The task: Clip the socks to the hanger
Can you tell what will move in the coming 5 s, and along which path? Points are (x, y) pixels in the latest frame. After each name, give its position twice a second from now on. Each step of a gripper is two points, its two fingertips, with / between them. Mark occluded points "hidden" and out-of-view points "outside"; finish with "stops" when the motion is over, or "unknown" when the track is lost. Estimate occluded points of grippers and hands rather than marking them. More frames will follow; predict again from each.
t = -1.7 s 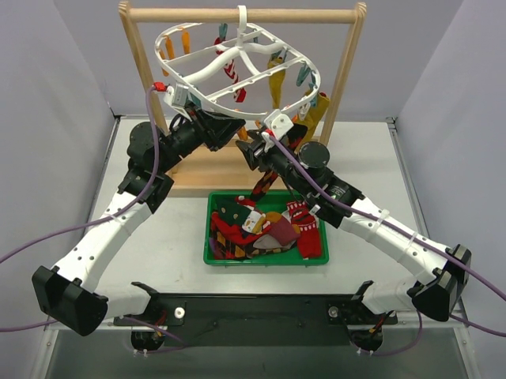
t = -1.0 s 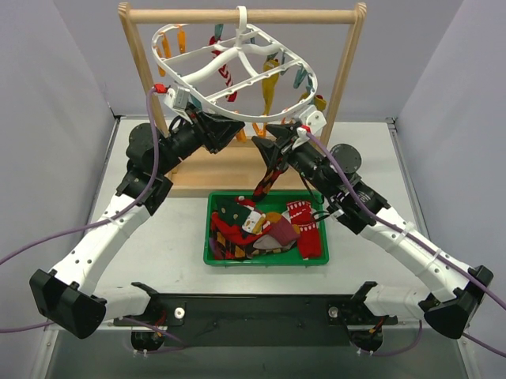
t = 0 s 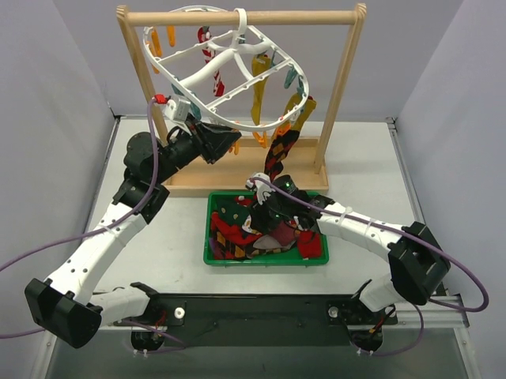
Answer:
dark green sock with yellow cuff: (240, 215) (240, 215) (240, 215) (240, 215) (240, 215) (243, 214) (248, 212) (255, 214) (262, 223) (259, 228) (241, 227)
black, red and orange argyle sock: (277, 160) (282, 158) (287, 156) (283, 158) (277, 160) (276, 161) (277, 161) stops
robot's right gripper: (252, 226)/(258, 219) (256, 223)/(261, 220) (262, 218)/(269, 214) (260, 206)/(260, 206) (260, 218)/(266, 214) (261, 219)/(261, 219) (252, 206)/(252, 206) (294, 187)/(294, 187) (277, 201)/(277, 201) (223, 211)/(223, 211) (206, 214)/(210, 203)

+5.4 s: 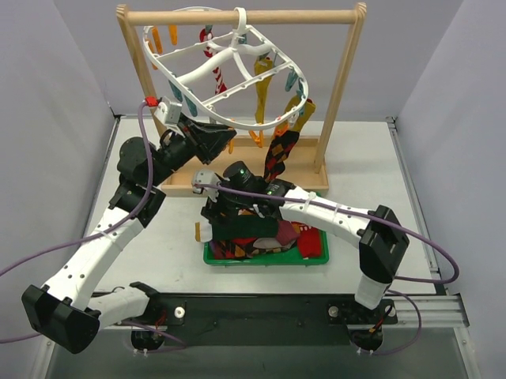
dark green sock with yellow cuff: (237, 229) (233, 229) (230, 224) (233, 225) (245, 223) (256, 222) (257, 217) (265, 196) (252, 193) (246, 191) (246, 194)
black, red and orange argyle sock: (277, 160) (273, 164) (269, 170) (270, 170) (268, 169) (271, 166) (271, 168) (269, 171) stops
robot's left gripper: (231, 128)/(235, 131) (223, 127)/(227, 130) (219, 131)/(224, 135) (218, 132)/(222, 136) (216, 132)/(220, 135) (217, 132)/(221, 135) (221, 134)/(225, 138) (225, 135)/(228, 138) stops
robot's right gripper: (209, 223)/(213, 205) (203, 238)/(205, 217) (193, 253)/(192, 231) (192, 241)/(192, 229) (199, 232)/(199, 231) (216, 197)/(216, 197) (237, 191)/(237, 190) (240, 170)/(240, 170) (229, 167)/(229, 167) (230, 160)/(230, 160) (231, 166)/(231, 166)

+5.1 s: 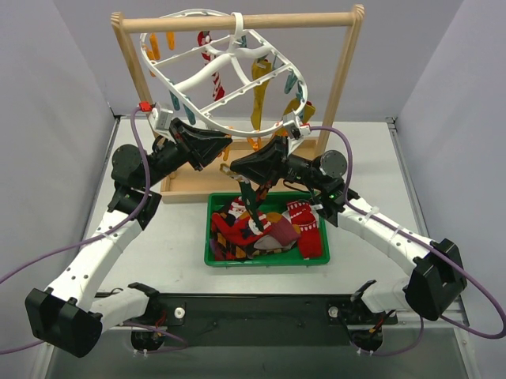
dark green sock with yellow cuff: (246, 194) (245, 192) (246, 187) (246, 191) (248, 189) (248, 183) (248, 182) (241, 185) (242, 184) (246, 182) (248, 175)
robot's left gripper: (228, 135)/(231, 138) (229, 135)/(232, 138) (228, 134)/(231, 138) (228, 133)/(231, 137) (228, 133)/(231, 137) (228, 133)/(231, 137) (227, 133)/(230, 137) (226, 133)/(229, 136) (226, 133)/(229, 136) (226, 135)/(229, 138) (221, 137)/(233, 154)
robot's right gripper: (231, 166)/(231, 166) (233, 162)/(233, 162) (231, 152)/(231, 152) (234, 164)/(234, 163) (236, 155)/(236, 155) (231, 155)/(231, 154) (230, 150)/(230, 150) (220, 154)/(220, 154) (228, 149)/(228, 149) (237, 145)/(237, 145) (247, 141)/(247, 141)

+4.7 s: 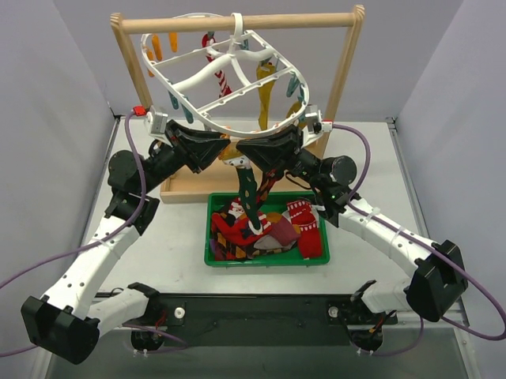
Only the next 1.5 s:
dark green sock with yellow cuff: (245, 183) (250, 170) stops
black, red and orange argyle sock: (272, 171) (280, 164) (283, 159) (283, 157)
robot's left gripper: (225, 135)/(229, 139) (215, 139)/(227, 157) (184, 150)/(204, 163) (174, 160)/(196, 173)
robot's right gripper: (238, 144)/(238, 144) (245, 144)/(245, 143) (256, 162)/(277, 144) (286, 181)/(316, 169)

